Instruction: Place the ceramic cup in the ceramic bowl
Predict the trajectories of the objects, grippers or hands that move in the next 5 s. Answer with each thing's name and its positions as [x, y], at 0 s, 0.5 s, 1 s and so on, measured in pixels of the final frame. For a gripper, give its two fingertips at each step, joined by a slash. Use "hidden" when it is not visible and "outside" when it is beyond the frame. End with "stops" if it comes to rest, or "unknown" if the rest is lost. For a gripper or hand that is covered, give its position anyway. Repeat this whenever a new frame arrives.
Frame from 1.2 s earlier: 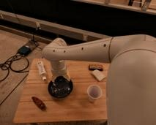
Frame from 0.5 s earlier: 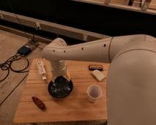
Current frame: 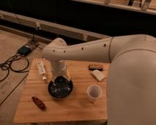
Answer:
robot's right gripper: [54, 82]/[70, 80] [54, 82]/[70, 80] [54, 82]/[70, 80] [55, 82]/[70, 81] [63, 82]/[77, 82] [67, 80]/[81, 83] [67, 80]/[81, 83] [67, 80]/[82, 83] [72, 81]/[87, 85] [72, 82]/[87, 86] [75, 81]/[90, 85]

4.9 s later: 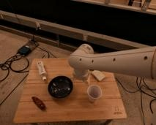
translucent plastic cup: [94, 93] [94, 93] [94, 93] [94, 93] [94, 93] [94, 93] [92, 90] [84, 83] [72, 81] [67, 83] [65, 83]
robot's right gripper: [74, 81]/[89, 85] [77, 80]/[91, 84] [80, 83]/[94, 87] [82, 86]/[96, 91] [81, 88]/[95, 93] [85, 91]/[90, 93] [86, 89]/[87, 90] [77, 84]/[78, 84] [66, 83]/[67, 82] [61, 85]/[62, 85] [58, 86]/[59, 85]

